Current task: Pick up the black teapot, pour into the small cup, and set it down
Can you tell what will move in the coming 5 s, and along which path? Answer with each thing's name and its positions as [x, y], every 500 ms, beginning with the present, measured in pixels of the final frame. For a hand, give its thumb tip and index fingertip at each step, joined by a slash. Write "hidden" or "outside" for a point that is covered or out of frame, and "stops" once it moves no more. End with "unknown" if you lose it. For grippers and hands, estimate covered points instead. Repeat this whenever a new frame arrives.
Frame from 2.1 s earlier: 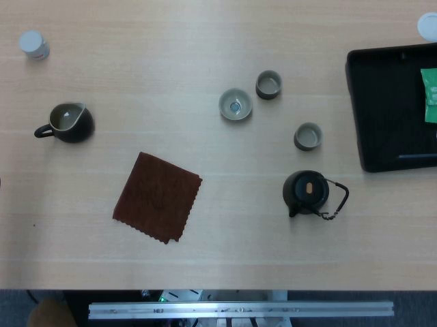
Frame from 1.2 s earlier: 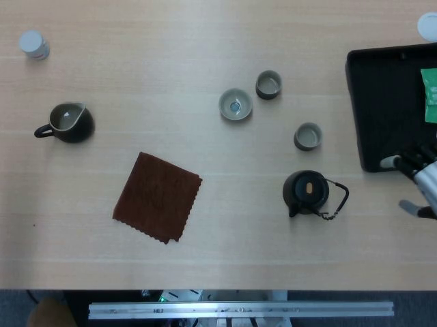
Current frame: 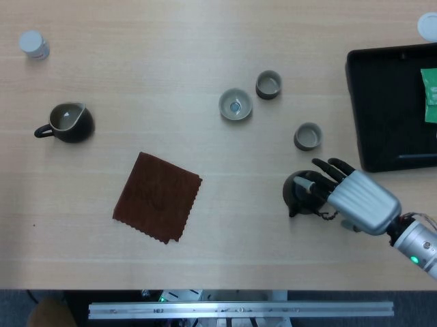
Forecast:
black teapot: [309, 193] [303, 188] [296, 179] [291, 172] [288, 174] [287, 174] [287, 174] [287, 174] [287, 174] [290, 176] [296, 178]
five-fingered robot hand: [342, 223]/[295, 179] [330, 216]/[283, 171] [315, 198]/[271, 149] [302, 181]/[260, 127] [289, 184]/[248, 131] [286, 191]/[245, 142] [278, 189]/[244, 150] [271, 183]/[247, 156] [272, 179]/[251, 153] [276, 180]/[260, 156] [284, 182]/[270, 161]

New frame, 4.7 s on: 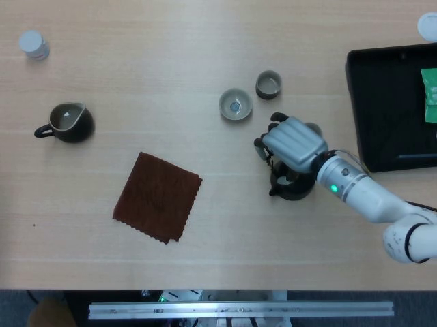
black teapot: [292, 176] [299, 179] [302, 181] [304, 182] [304, 181] [302, 179] [302, 179] [302, 179] [299, 179] [297, 175] [295, 173]
five-fingered robot hand: [279, 181]/[265, 159] [288, 182]/[274, 162] [295, 187]/[282, 168] [306, 191]/[293, 170] [312, 191]/[301, 170] [310, 190]/[303, 171] [303, 188]/[301, 172] [297, 186]/[300, 172] [294, 185]/[298, 172] [292, 182]/[299, 169] [294, 175]/[301, 164]

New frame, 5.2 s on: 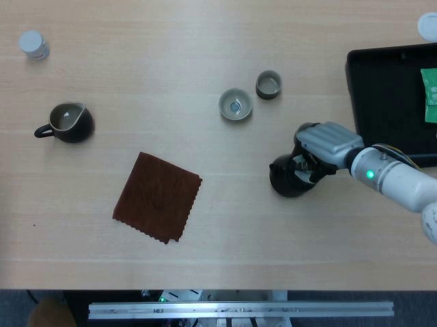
black teapot: [294, 173] [290, 176] [293, 175] [301, 166] [307, 162] [307, 165] [306, 159] [306, 154] [318, 148] [335, 134] [354, 122]
five-fingered robot hand: [296, 172]/[302, 163] [294, 171]/[302, 163] [292, 175]/[301, 163] [290, 174]/[306, 156] [285, 168]/[307, 150] [284, 165]/[308, 151] [288, 154]/[310, 146] [297, 138]/[311, 141] [302, 130]/[317, 132] [317, 116]/[330, 119] [336, 104]/[348, 108]

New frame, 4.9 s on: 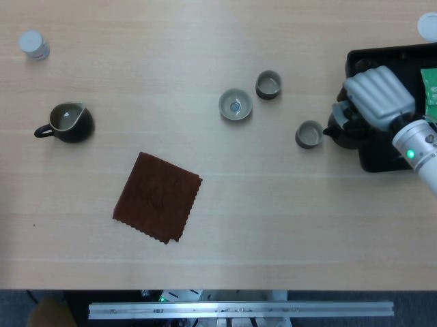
black teapot: [352, 124] [362, 116] [354, 110] [347, 106] [342, 102] [340, 101] [338, 99] [337, 99] [337, 101] [336, 107] [315, 132]
five-fingered robot hand: [335, 106]/[346, 109] [342, 99]/[353, 103] [332, 95]/[343, 100] [321, 97]/[333, 101] [315, 99]/[326, 102] [313, 102]/[324, 103] [313, 103]/[322, 103] [312, 102]/[321, 102] [311, 103]/[321, 104] [310, 105]/[321, 106] [295, 125]/[306, 124]

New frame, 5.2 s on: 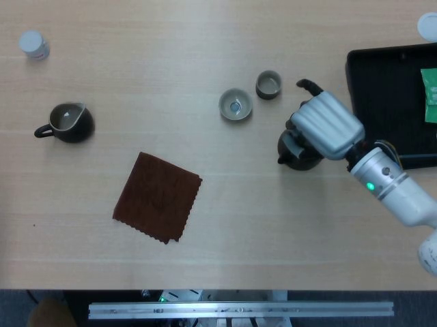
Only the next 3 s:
black teapot: [302, 146] [297, 169] [294, 171] [292, 170] stops
five-fingered robot hand: [285, 138]/[296, 135] [279, 164]/[290, 159] [277, 172]/[287, 165] [280, 170]/[280, 155] [284, 161]/[270, 136] [370, 127]/[354, 98] outside

